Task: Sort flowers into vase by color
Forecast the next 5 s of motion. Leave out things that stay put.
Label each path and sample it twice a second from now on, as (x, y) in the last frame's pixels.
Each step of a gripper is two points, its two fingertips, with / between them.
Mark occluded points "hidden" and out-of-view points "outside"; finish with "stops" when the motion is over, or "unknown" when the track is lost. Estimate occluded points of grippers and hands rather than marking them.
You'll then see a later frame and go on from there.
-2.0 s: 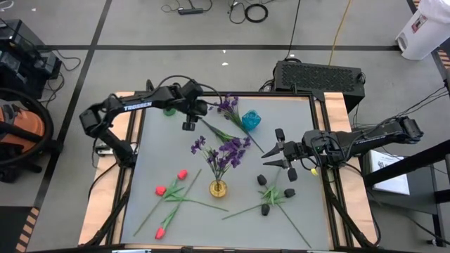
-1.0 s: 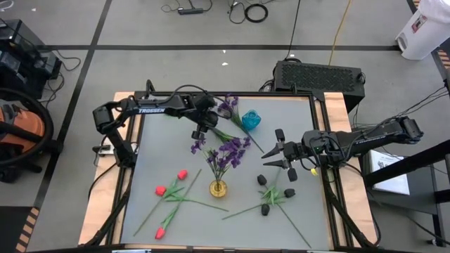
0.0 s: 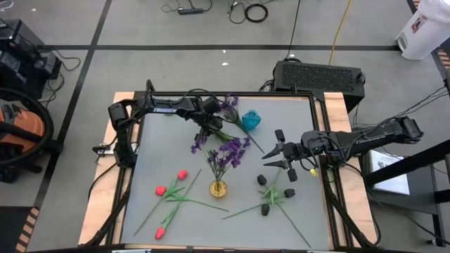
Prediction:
purple flower bunch: (228, 141) (228, 141) (231, 139) (229, 136) (223, 126) (208, 100) (181, 85) (161, 99) (159, 119) (161, 140) (172, 155)
robot's left gripper: (215, 128)/(212, 134) (215, 129)/(212, 135) (214, 131)/(213, 133) (209, 133)/(209, 134) (202, 124)/(202, 124) (184, 101)/(184, 102) (166, 94)/(166, 94) (155, 120)/(155, 120) (164, 135)/(164, 135) (168, 156)/(168, 156) (182, 165)/(182, 165)

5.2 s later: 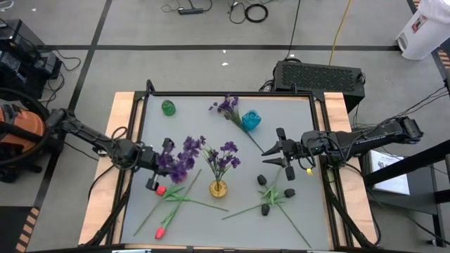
purple flower bunch: (179, 160) (187, 163) (197, 162) (202, 164) (212, 180) (217, 173) (221, 170) (224, 172) (227, 175) (229, 177) (231, 179)
robot's left gripper: (184, 171)/(184, 171) (193, 180)/(193, 181) (209, 173)/(209, 173) (208, 180)/(208, 180) (219, 186)/(219, 186) (220, 182)/(220, 182) (222, 181)/(222, 181) (224, 182)/(224, 182) (223, 180)/(225, 187) (215, 190)/(216, 200) (189, 166)/(194, 175)

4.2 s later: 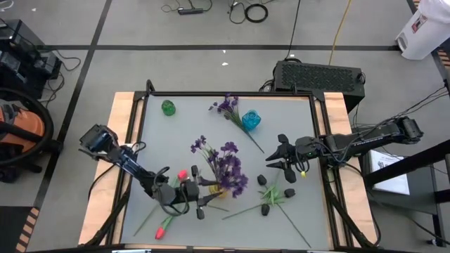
purple flower bunch: (233, 117) (233, 117) (233, 117) (233, 117) (233, 117) (233, 117) (232, 118) (229, 120) (223, 118) (216, 107) (214, 86)
robot's left gripper: (222, 185)/(223, 194) (206, 186)/(208, 195) (180, 154)/(186, 162) (167, 135)/(174, 143) (170, 139)/(176, 147) (172, 141)/(177, 149) (173, 143)/(178, 151) (173, 143)/(178, 151) (173, 143)/(178, 151) (174, 140)/(178, 147) (184, 130)/(188, 138)
robot's right gripper: (266, 166)/(266, 161) (266, 164)/(265, 160) (264, 154)/(265, 150) (252, 149)/(254, 145) (251, 143)/(253, 140) (252, 141)/(255, 139) (252, 142)/(254, 141) (253, 144)/(253, 144) (250, 144)/(250, 144) (245, 134)/(245, 134) (239, 120)/(239, 120)

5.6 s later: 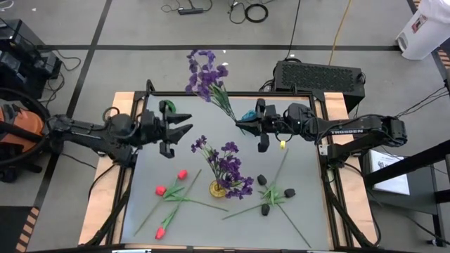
purple flower bunch: (212, 84) (215, 83) (217, 84) (216, 87) (216, 91) (213, 97) (211, 103) (209, 106) (193, 103) (168, 106) (145, 116)
robot's left gripper: (193, 116)/(194, 125) (221, 114)/(221, 123) (230, 110)/(231, 120) (230, 111)/(231, 120) (230, 111)/(231, 120) (230, 111)/(231, 121) (230, 114)/(230, 123) (230, 118)/(230, 119) (217, 113)/(217, 114) (184, 104)/(184, 104) (166, 127)/(166, 127)
robot's right gripper: (237, 123)/(237, 123) (236, 126)/(236, 126) (235, 132)/(235, 132) (239, 126)/(239, 126) (240, 129)/(240, 129) (240, 134)/(240, 134) (240, 135)/(240, 135) (240, 136)/(239, 133) (241, 137)/(240, 130) (248, 134)/(249, 127) (262, 145)/(262, 137)

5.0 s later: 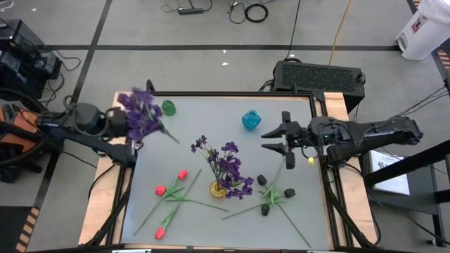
purple flower bunch: (145, 116) (168, 159) (181, 185) (195, 182) (204, 180) (212, 176) (216, 176) (208, 193) (207, 196) stops
robot's left gripper: (166, 127)/(166, 127) (182, 170)/(182, 171) (199, 188)/(199, 188) (211, 184)/(211, 185) (214, 182)/(214, 183) (219, 180)/(219, 181) (219, 182)/(220, 184) (215, 186)/(216, 192) (205, 188)/(205, 195) (189, 182)/(189, 188) (180, 164)/(182, 170)
robot's right gripper: (262, 145)/(262, 137) (275, 167)/(273, 159) (274, 179)/(271, 172) (274, 179)/(271, 172) (274, 181)/(272, 174) (274, 181)/(272, 174) (274, 181)/(272, 174) (274, 181)/(272, 174) (274, 181)/(272, 174) (276, 184)/(273, 177) (277, 192)/(273, 185)

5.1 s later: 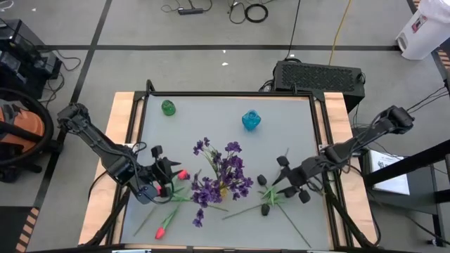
black tulip: (272, 190) (272, 190) (272, 190) (272, 190) (272, 190) (270, 189) (270, 189) (269, 186) (269, 147) (259, 115) (249, 97)
robot's left gripper: (181, 163)/(183, 170) (183, 164)/(184, 171) (183, 165)/(185, 171) (183, 165)/(185, 172) (183, 165)/(185, 172) (184, 166)/(185, 172) (184, 166)/(185, 172) (184, 166)/(185, 172) (181, 146)/(184, 151) (171, 113)/(176, 117) (185, 90)/(188, 95)
robot's right gripper: (276, 193)/(272, 187) (275, 195)/(270, 189) (273, 189)/(270, 184) (274, 189)/(270, 184) (273, 190)/(270, 185) (272, 188)/(271, 186) (271, 187)/(271, 187) (271, 184)/(271, 184) (269, 144)/(269, 144) (262, 114)/(262, 114) (250, 95)/(250, 95)

